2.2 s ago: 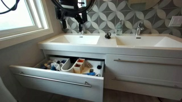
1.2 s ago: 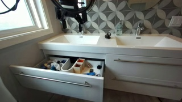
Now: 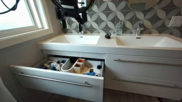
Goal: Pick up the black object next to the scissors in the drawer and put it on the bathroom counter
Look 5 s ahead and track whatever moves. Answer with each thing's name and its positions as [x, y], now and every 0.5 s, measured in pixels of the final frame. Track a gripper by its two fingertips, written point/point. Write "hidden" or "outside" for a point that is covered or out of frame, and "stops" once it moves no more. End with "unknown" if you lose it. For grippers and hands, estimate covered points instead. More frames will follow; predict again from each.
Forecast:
gripper: [81, 31]/[67, 29] [80, 34]/[66, 31] [80, 41]/[66, 38] [85, 43]/[72, 41] [89, 46]/[77, 44] [90, 48]/[78, 47] [90, 48]/[78, 47] [90, 48]/[79, 47] [89, 56]/[78, 55] [88, 58]/[78, 58] [92, 63]/[83, 63]

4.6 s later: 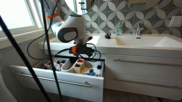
gripper: [89, 59]/[79, 58] [93, 64]/[84, 65] [95, 68]/[86, 68] [95, 67]/[86, 68] [93, 69]/[85, 69] [95, 70]/[87, 70] [93, 71]/[89, 71] [94, 70]/[90, 71] [94, 68]/[93, 68] [93, 70]/[92, 70] [92, 67]/[92, 67]

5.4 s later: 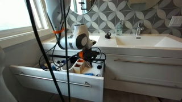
small flat black object: [91, 65] [89, 55] [86, 45] [87, 43] [91, 40] [96, 38] [100, 39] [103, 41] [104, 42] stops
gripper: [91, 64]/[91, 64] [88, 55]/[88, 55] [87, 42]/[86, 42] [86, 41]/[86, 41] [93, 38]/[92, 38] [97, 36]/[96, 36] [101, 38]/[101, 38] [104, 40]/[104, 40] [106, 41]/[104, 39] [110, 41]/[104, 37] [112, 34]/[103, 33]

